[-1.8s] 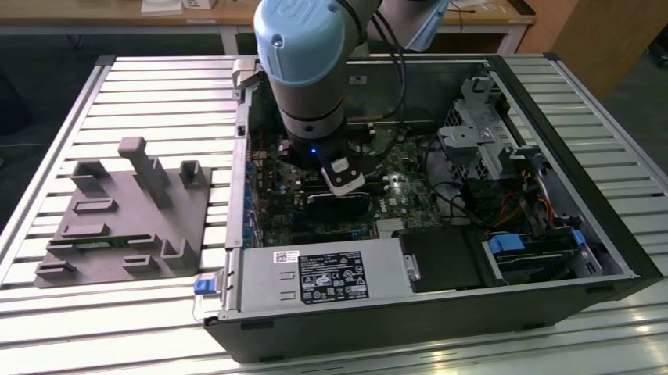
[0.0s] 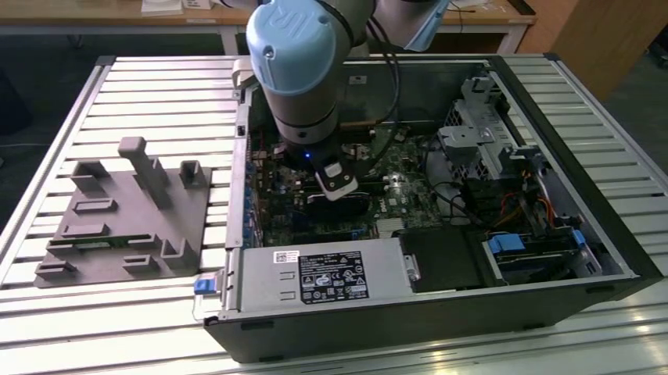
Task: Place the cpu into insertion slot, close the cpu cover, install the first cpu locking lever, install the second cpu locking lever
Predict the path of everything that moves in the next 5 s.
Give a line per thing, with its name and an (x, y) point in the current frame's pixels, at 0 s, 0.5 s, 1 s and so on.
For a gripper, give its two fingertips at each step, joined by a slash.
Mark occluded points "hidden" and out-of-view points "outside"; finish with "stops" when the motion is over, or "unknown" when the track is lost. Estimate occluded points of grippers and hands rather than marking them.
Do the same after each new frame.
gripper: (321, 181)/(321, 181) (321, 181)/(321, 181) (321, 181)/(321, 181) (321, 179)/(321, 179) (321, 172)/(321, 172) (325, 170)/(324, 170) (332, 171)/(332, 171) (339, 171)/(339, 171) (343, 169)/(342, 169) (345, 167)/(344, 167) (345, 163)/(345, 163)

